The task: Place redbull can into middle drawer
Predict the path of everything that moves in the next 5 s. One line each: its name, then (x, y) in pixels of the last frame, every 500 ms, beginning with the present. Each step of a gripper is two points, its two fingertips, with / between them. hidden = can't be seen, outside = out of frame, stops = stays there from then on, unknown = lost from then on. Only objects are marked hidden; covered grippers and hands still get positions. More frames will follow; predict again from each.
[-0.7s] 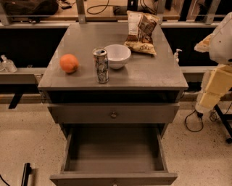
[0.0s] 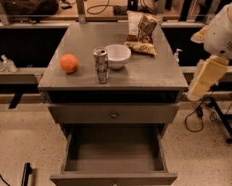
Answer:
silver Red Bull can: (101, 66) (101, 66) (101, 66) (101, 66) (101, 66) (101, 66) (101, 66) (101, 66) (102, 68) (110, 78) (127, 96)
robot gripper: (191, 97)/(192, 39) (162, 66)/(168, 14) (138, 50)/(145, 4) (124, 44)/(130, 2) (111, 56)/(118, 17) (95, 72)/(103, 35) (88, 72)/(97, 47) (86, 68)/(93, 55) (88, 69)/(92, 58) (96, 82)/(98, 70) (113, 101)/(114, 88)

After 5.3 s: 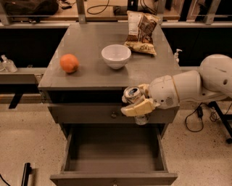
silver Red Bull can: (137, 105) (137, 115) (140, 132) (144, 140) (141, 141) (141, 145) (140, 149) (140, 150) (140, 150) (139, 150) (138, 149)
robot gripper: (123, 110)/(123, 98) (123, 119)/(125, 108) (128, 136)/(130, 125) (132, 144)/(134, 132) (130, 144)/(132, 133) (130, 148)/(132, 137) (130, 151)/(132, 142) (131, 152)/(133, 143) (132, 152)/(133, 143) (131, 152)/(133, 143) (130, 150)/(132, 139)

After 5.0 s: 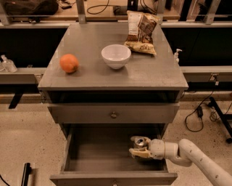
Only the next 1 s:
silver Red Bull can: (138, 149) (136, 154) (136, 158)
robot gripper: (130, 150)/(132, 139) (131, 158)/(134, 134) (134, 165)/(137, 131)

